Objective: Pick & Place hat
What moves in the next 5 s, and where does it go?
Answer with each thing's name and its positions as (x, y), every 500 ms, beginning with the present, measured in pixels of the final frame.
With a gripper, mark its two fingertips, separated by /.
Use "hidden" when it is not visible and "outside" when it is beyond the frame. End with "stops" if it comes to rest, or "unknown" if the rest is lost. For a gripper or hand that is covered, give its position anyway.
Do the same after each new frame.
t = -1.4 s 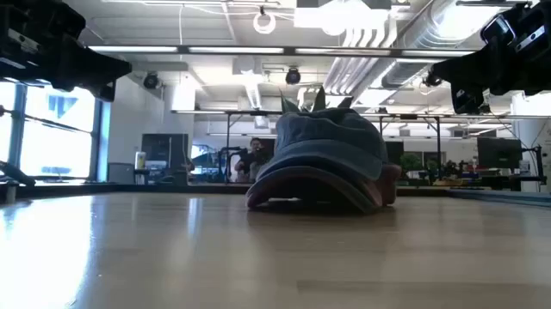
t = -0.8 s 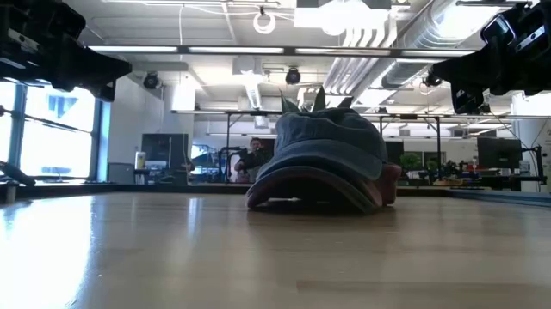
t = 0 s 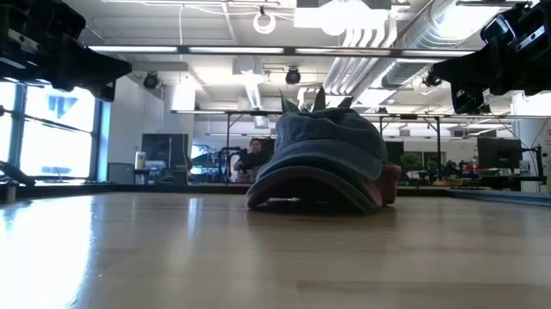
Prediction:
blue denim cap: (325, 144) (325, 144) (325, 144) (325, 144) (323, 146) (321, 146) (326, 126) (333, 101) (338, 65) (327, 64) (325, 64)
robot's left gripper: (126, 61)/(126, 61) (134, 59)/(133, 59) (185, 56)/(185, 56) (289, 81)/(299, 72) (296, 116)/(304, 110) (271, 112)/(278, 109) (283, 124)/(287, 122) (308, 54)/(308, 54) outside (311, 0)/outside (311, 0)/(311, 0)
robot's right gripper: (432, 70)/(432, 70) (432, 70)/(432, 70) (432, 70)/(432, 70) (431, 70)/(431, 70) (431, 70)/(431, 70) (431, 71)/(431, 71) (431, 70)/(431, 70) (431, 71)/(431, 71) (428, 53)/(428, 53) outside outside/(368, 12)

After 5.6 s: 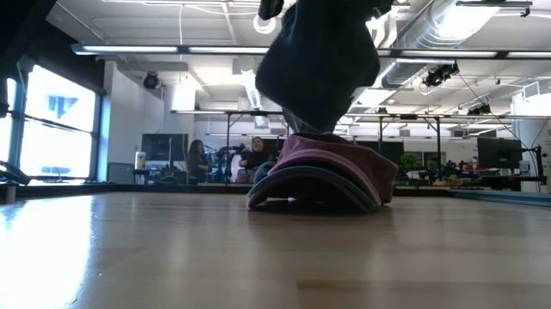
blue denim cap: (319, 58) (339, 11) (346, 11) (356, 5) (360, 5) (356, 9) (366, 7) (379, 7) (383, 6) stops
robot's right gripper: (324, 28)/(325, 30) outside outside outside outside outside outside outside outside outside outside

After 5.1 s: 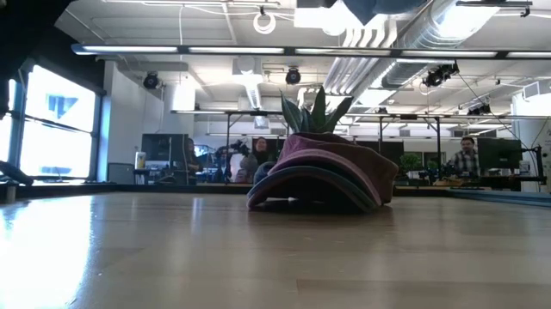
blue denim cap: (381, 3) hidden hidden hidden hidden hidden hidden hidden hidden (530, 6) hidden
robot's left gripper: outside outside outside outside outside outside outside outside (322, 5)/outside outside outside

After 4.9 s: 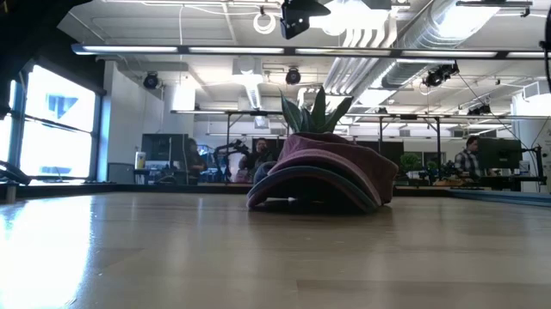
robot's left gripper: (326, 0)/outside outside outside outside outside outside stops

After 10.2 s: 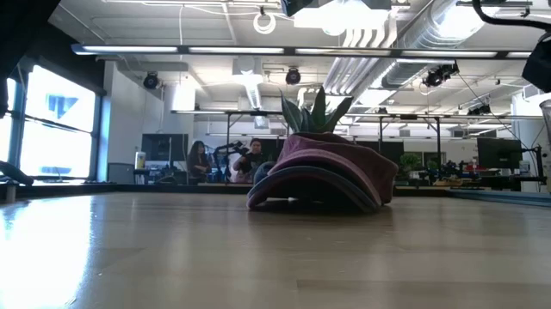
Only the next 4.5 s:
clear plastic cup: (549, 153) (549, 154) (544, 156) (544, 156) (544, 156) (544, 156) (542, 156) stops

